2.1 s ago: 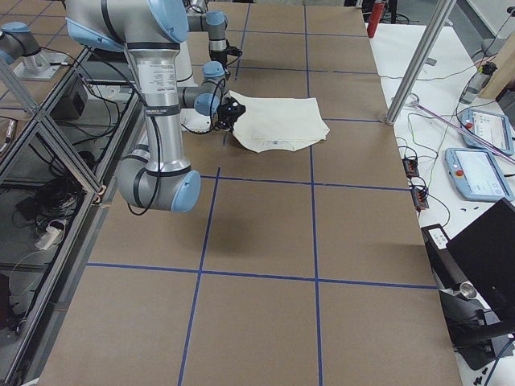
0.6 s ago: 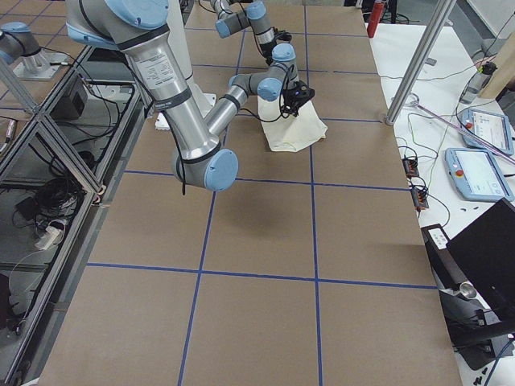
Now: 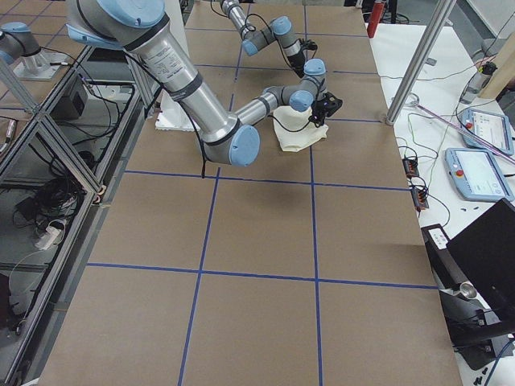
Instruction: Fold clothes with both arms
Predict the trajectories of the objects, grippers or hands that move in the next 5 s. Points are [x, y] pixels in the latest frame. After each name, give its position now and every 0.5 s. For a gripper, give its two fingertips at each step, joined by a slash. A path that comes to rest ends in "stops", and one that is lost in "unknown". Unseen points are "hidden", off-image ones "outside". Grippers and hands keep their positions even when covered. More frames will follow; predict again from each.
robot's left gripper: [310, 86]/[310, 86] [311, 86]/[311, 86] [293, 83]/[294, 84] [280, 95]/[280, 95] [280, 96]/[281, 97] [286, 98]/[286, 98] [286, 100]/[286, 100] [288, 98]/[288, 98] [291, 100]/[291, 100] [287, 101]/[287, 101] [274, 102]/[274, 102]

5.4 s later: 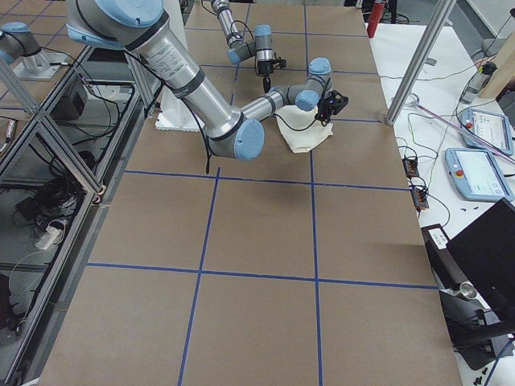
robot's left gripper: [269, 101]/[269, 101] [271, 92]/[271, 92] [287, 93]/[288, 92] [289, 95]/[291, 95] [287, 97]/[290, 97] [289, 101]/[289, 101] [289, 102]/[289, 102] [289, 97]/[291, 97] [294, 91]/[296, 91] [289, 100]/[289, 100] [282, 110]/[282, 110]
robot's right gripper: [328, 122]/[328, 122] [328, 123]/[328, 123] [328, 123]/[328, 123] [328, 123]/[328, 123] [328, 123]/[328, 123] [328, 127]/[327, 127] [329, 130]/[329, 130] [334, 128]/[331, 131] [336, 114]/[325, 126] stops

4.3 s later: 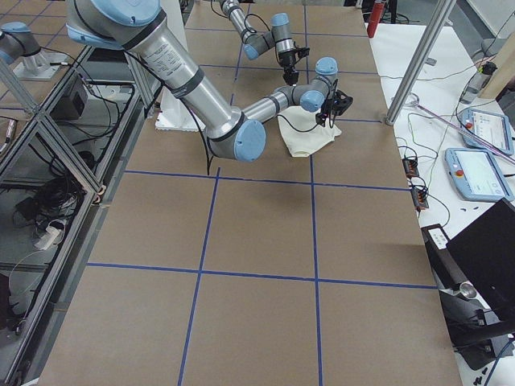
robot's left gripper: [294, 93]/[294, 93] [285, 107]/[285, 107] [279, 111]/[279, 111] [273, 105]/[273, 105] [268, 88]/[268, 88] [279, 61]/[279, 61] [291, 32]/[290, 33] [299, 2]/[296, 9] outside/[293, 4] stops
robot's right gripper: [334, 115]/[324, 126] [337, 116]/[327, 127] [340, 116]/[330, 128] [341, 118]/[331, 129] [342, 127]/[331, 141] [329, 149]/[321, 168] [301, 192]/[301, 214] [281, 216]/[281, 239] [285, 215]/[285, 239] [296, 209]/[299, 235] [296, 215]/[299, 240]

